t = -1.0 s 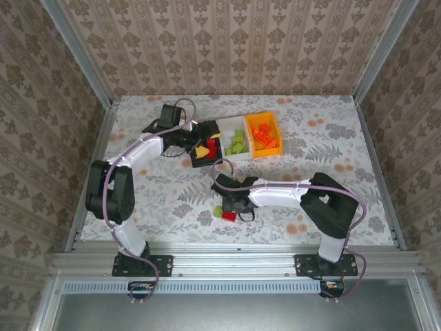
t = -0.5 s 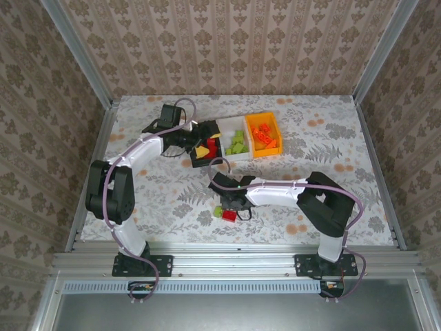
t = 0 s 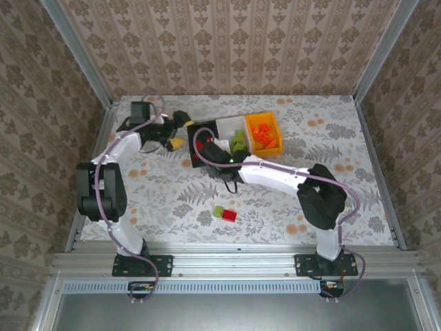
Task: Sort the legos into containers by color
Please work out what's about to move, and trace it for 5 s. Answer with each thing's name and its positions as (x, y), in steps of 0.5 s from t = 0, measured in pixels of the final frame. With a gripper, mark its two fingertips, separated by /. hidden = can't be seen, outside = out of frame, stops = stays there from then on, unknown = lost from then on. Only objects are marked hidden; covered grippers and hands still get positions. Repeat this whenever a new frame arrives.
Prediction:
robot's left gripper: (184, 141)/(193, 123) (176, 137)/(182, 118) (189, 139)/(198, 121) (207, 146)/(217, 130) (207, 146)/(217, 130) (203, 145)/(213, 128) (189, 140)/(198, 122) (194, 142)/(203, 124) (191, 140)/(199, 123) (180, 138)/(187, 119) (185, 137)/(192, 119)
robot's right gripper: (216, 167)/(224, 166) (202, 144)/(215, 141) (207, 155)/(221, 149) (230, 225)/(243, 209) (228, 223)/(239, 209) (233, 211)/(239, 204) (224, 197)/(235, 186) (232, 217)/(242, 206) (226, 198)/(231, 193) (204, 149)/(210, 144) (204, 150)/(215, 141)

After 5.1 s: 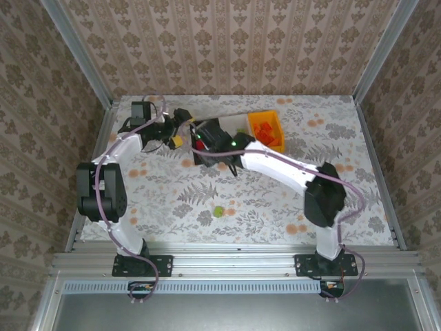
green lego brick: (218, 211) hidden hidden hidden hidden hidden (230, 139) stops
robot's left gripper: (186, 138)/(194, 120) (198, 144)/(208, 127) (197, 144)/(207, 127) (203, 147)/(215, 132) (210, 151)/(223, 137) (205, 149)/(217, 134) (170, 114)/(192, 111) (136, 160)/(162, 160) (127, 163)/(151, 160) (129, 157)/(153, 155) (129, 157)/(153, 156)
robot's right gripper: (206, 155)/(217, 146) (212, 209)/(231, 204) (214, 213)/(223, 211) (234, 189)/(240, 188) (238, 130)/(243, 130) (233, 130)/(246, 129) (255, 133)/(282, 130) (300, 145)/(326, 147) (295, 146)/(320, 143) (294, 158)/(318, 157) (296, 153)/(320, 153)

